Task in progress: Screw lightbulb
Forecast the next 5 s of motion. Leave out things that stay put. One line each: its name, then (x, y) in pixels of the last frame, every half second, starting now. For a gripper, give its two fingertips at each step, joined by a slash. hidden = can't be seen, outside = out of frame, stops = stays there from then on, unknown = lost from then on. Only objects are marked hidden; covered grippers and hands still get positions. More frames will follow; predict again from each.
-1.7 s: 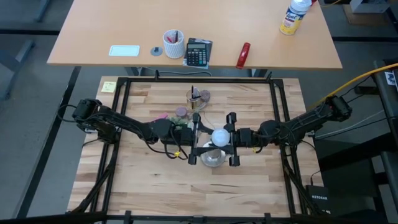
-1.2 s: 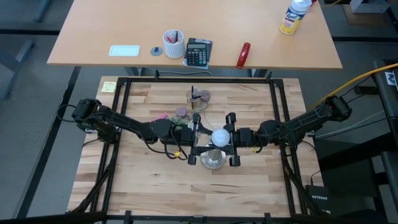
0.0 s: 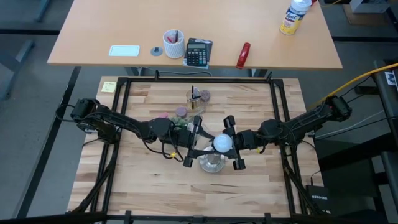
white lightbulb: (223, 143) (222, 139) (221, 138) (220, 138) (219, 140) (219, 146) (220, 152) stops
silver lamp base with black socket: (214, 157) (214, 155) (213, 153) (212, 153) (211, 154) (207, 159) (203, 165) (198, 168) (194, 170) (194, 170) (198, 169)
robot's left gripper: (217, 142)/(215, 154) (219, 137)/(216, 153) (219, 135)/(218, 150) (219, 134)/(218, 150) (219, 137)/(217, 149) (217, 145)/(214, 157) (215, 155)/(210, 166) (215, 158)/(209, 168) (213, 162)/(206, 172) (214, 158)/(208, 168) (216, 152)/(211, 163)
robot's right gripper: (211, 149)/(210, 140) (209, 143)/(209, 134) (210, 142)/(209, 133) (209, 143)/(208, 134) (206, 143)/(205, 135) (208, 154)/(206, 145) (211, 163)/(207, 154) (210, 162)/(207, 153) (211, 164)/(208, 156) (209, 161)/(206, 151) (207, 155)/(204, 141)

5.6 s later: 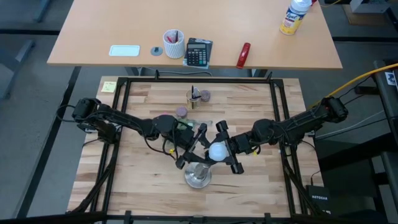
white lightbulb: (218, 151) (218, 154) (218, 155) (214, 152) (213, 155) (214, 154) (213, 146) (213, 145) (214, 149) (215, 153) (212, 145)
silver lamp base with black socket: (203, 168) (192, 174) (192, 170) (209, 166) (216, 165) (214, 163) (209, 158) (203, 157) (198, 159) (192, 162) (199, 163)
robot's left gripper: (214, 157)/(208, 168) (211, 163)/(203, 171) (211, 160)/(203, 169) (216, 152)/(210, 164) (216, 154)/(209, 167) (215, 155)/(210, 165) (218, 146)/(215, 156) (218, 144)/(216, 151) (215, 156)/(212, 162) (210, 162)/(206, 167) (215, 152)/(211, 158)
robot's right gripper: (210, 161)/(206, 150) (211, 165)/(207, 154) (211, 164)/(207, 153) (207, 156)/(204, 142) (208, 159)/(205, 148) (209, 161)/(206, 150) (206, 148)/(205, 137) (207, 149)/(205, 137) (209, 157)/(206, 146) (211, 162)/(207, 152) (207, 152)/(205, 138)

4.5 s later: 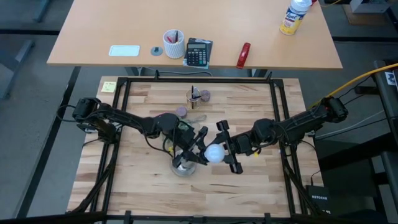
white lightbulb: (215, 153) (212, 145) (210, 142) (209, 142) (208, 143) (208, 145) (208, 147) (208, 149) (213, 140) (218, 131) (223, 123)
silver lamp base with black socket: (192, 162) (199, 163) (204, 161) (206, 161) (206, 161) (205, 161) (203, 163) (201, 164) stops
robot's left gripper: (210, 162)/(206, 167) (215, 152)/(211, 158) (215, 151)/(212, 158) (215, 152)/(212, 158) (215, 151)/(212, 157) (215, 153)/(212, 159) (213, 158)/(209, 163) (210, 162)/(205, 168) (204, 165)/(199, 169) (208, 160)/(202, 166) (210, 158)/(205, 164)
robot's right gripper: (211, 162)/(207, 152) (207, 152)/(205, 138) (206, 148)/(204, 135) (205, 149)/(203, 136) (203, 151)/(201, 139) (205, 156)/(202, 145) (206, 158)/(203, 149) (206, 159)/(203, 151) (210, 161)/(207, 153) (208, 151)/(206, 143) (215, 125)/(216, 117)

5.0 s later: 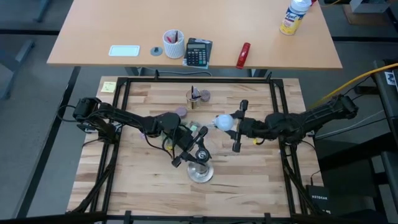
white lightbulb: (223, 123) (226, 123) (227, 118) (225, 122) (219, 126) (217, 128) (215, 129) (213, 131) (215, 132) (220, 144) (231, 145)
silver lamp base with black socket: (201, 166) (203, 164) (205, 164) (202, 164) (200, 165) (202, 164) (204, 163) (206, 162) (203, 165) (189, 176) (184, 176)
robot's left gripper: (210, 158)/(205, 164) (212, 156)/(206, 163) (212, 156)/(206, 163) (212, 156)/(206, 163) (212, 155)/(207, 162) (213, 154)/(208, 161) (217, 147)/(214, 155) (217, 144)/(214, 157) (210, 150)/(205, 165) (188, 141)/(182, 156) (172, 132)/(166, 148)
robot's right gripper: (215, 125)/(216, 117) (223, 126)/(224, 119) (227, 122)/(229, 116) (224, 129)/(226, 124) (220, 132)/(224, 124) (213, 131)/(216, 122) (214, 134)/(217, 125) (214, 135)/(216, 126) (216, 132)/(218, 123) (232, 123)/(234, 113) (245, 117)/(247, 107)

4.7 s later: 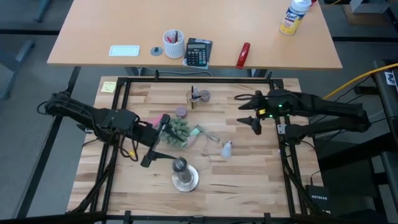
white lightbulb: (227, 149) (234, 141) (241, 132) (244, 124) (232, 120) (222, 121) (217, 128) stops
robot's left gripper: (185, 142)/(179, 158) (151, 123)/(144, 139) (144, 128)/(138, 142) (156, 140)/(151, 152) (158, 142)/(154, 154) (157, 145)/(153, 156) (154, 141)/(150, 153) stops
robot's right gripper: (237, 120)/(239, 109) (258, 115)/(258, 105) (259, 124)/(257, 114) (247, 135)/(244, 126) (242, 134)/(242, 126) (241, 132)/(242, 124) (246, 129)/(245, 120) stops

